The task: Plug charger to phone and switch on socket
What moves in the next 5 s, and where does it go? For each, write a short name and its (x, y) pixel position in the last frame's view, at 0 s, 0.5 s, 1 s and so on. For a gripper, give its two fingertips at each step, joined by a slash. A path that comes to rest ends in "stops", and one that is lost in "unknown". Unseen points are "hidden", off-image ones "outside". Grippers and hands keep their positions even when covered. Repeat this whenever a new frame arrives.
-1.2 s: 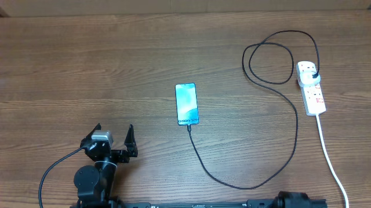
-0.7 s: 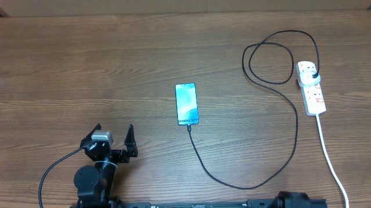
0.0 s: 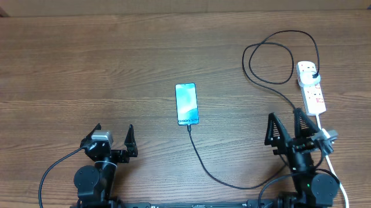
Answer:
robot's right gripper: (273, 114)/(297, 109) (267, 115)/(289, 116) (268, 115)/(290, 116) (273, 113)/(296, 116) (268, 116)/(297, 114) stops

